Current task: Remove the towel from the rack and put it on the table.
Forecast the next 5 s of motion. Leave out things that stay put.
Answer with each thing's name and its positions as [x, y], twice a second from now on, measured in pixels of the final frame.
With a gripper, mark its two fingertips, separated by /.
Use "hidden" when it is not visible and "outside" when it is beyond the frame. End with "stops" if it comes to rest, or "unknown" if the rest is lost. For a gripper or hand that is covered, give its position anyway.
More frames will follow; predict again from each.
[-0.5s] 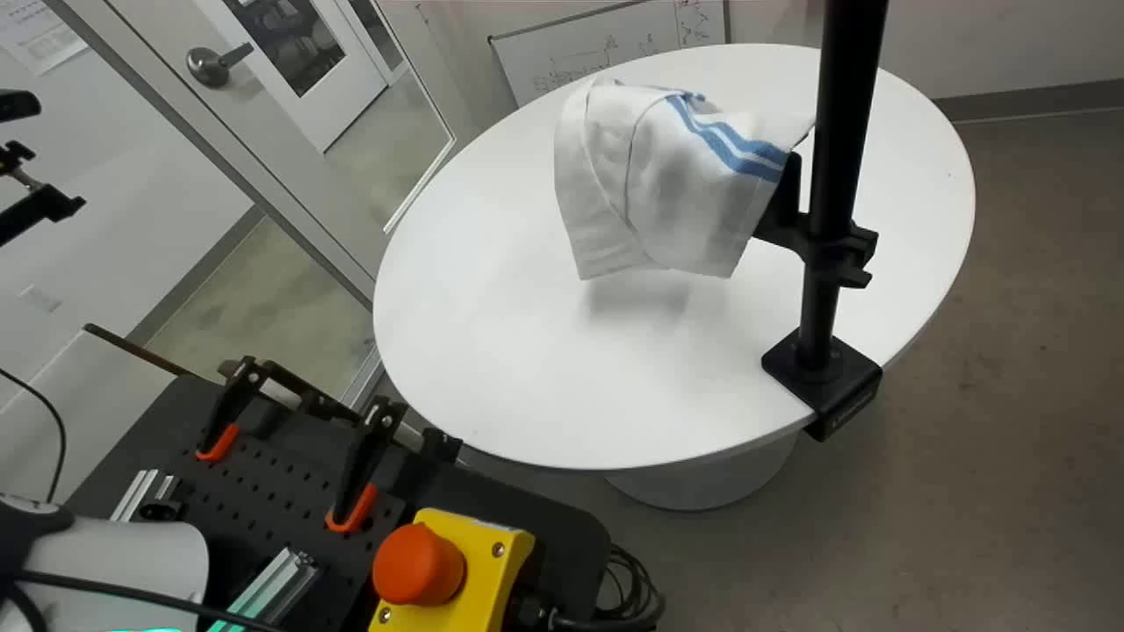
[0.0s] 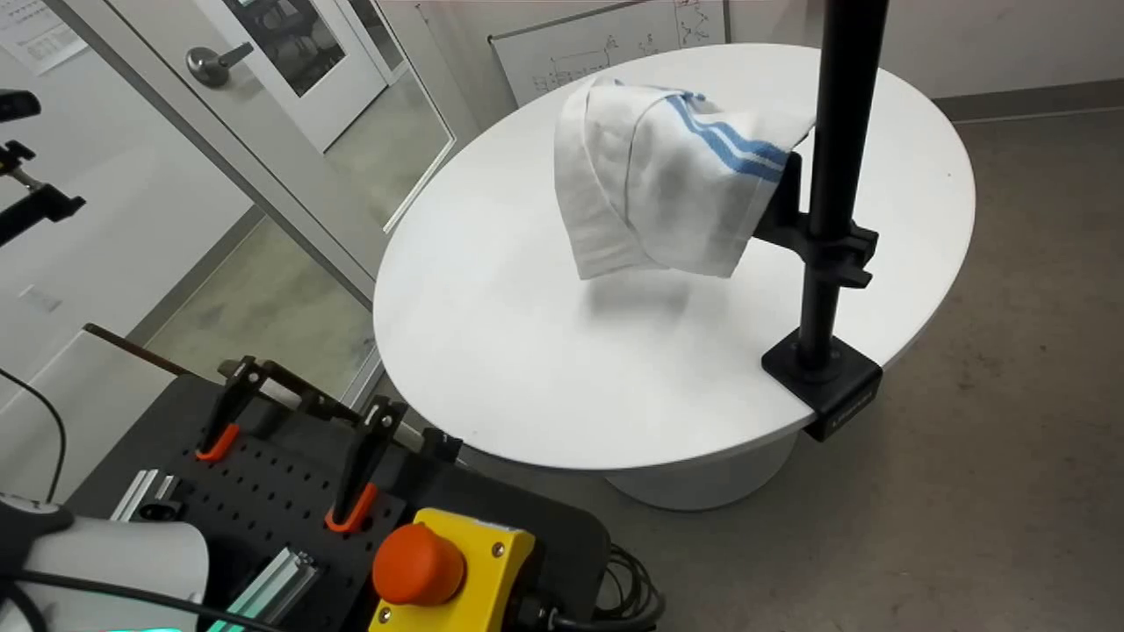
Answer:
gripper: outside outside outside outside [533, 15]/[490, 2] [581, 68]/[542, 49] [603, 80]/[565, 63] [598, 86]/[562, 72] [615, 113]/[583, 99] [606, 104]/[594, 99] [603, 101]/[600, 99]

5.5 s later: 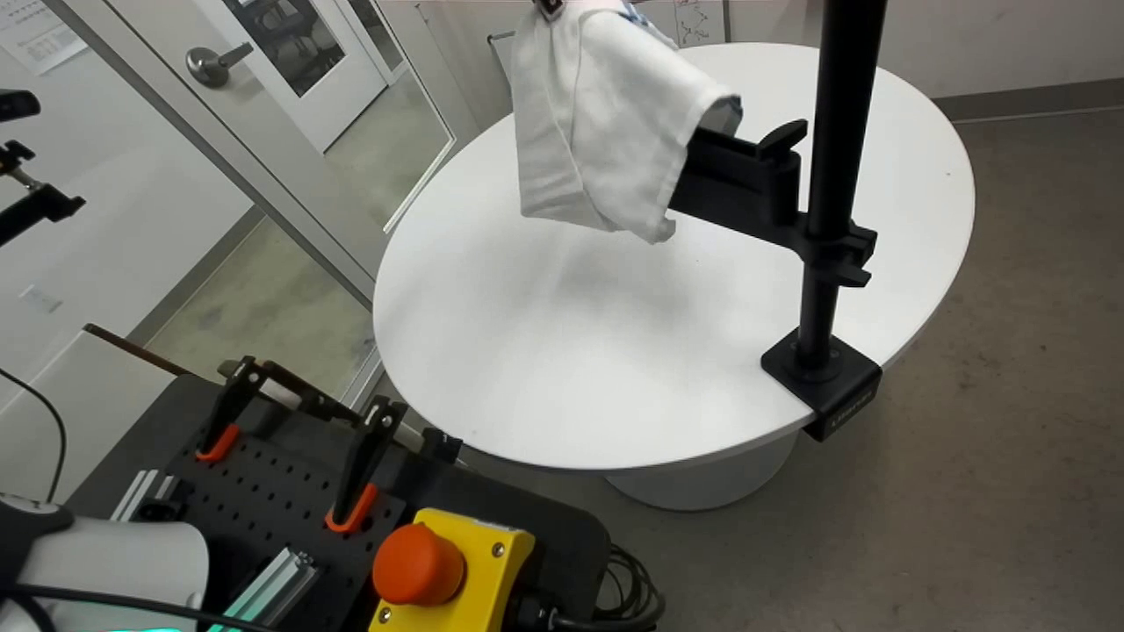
white towel with blue stripes: [608, 118] [508, 41] [422, 52] [392, 110] [423, 151] [453, 192] [482, 230] [497, 247] [513, 264] [525, 277] [525, 277]
gripper: [560, 16]/[557, 15] outside outside [341, 27]/[337, 26] [360, 103]/[357, 103] [414, 140]/[410, 139] [443, 165]/[436, 165] [453, 160]/[426, 158] [432, 151]/[401, 143] [409, 121]/[378, 111] [403, 113]/[371, 104]

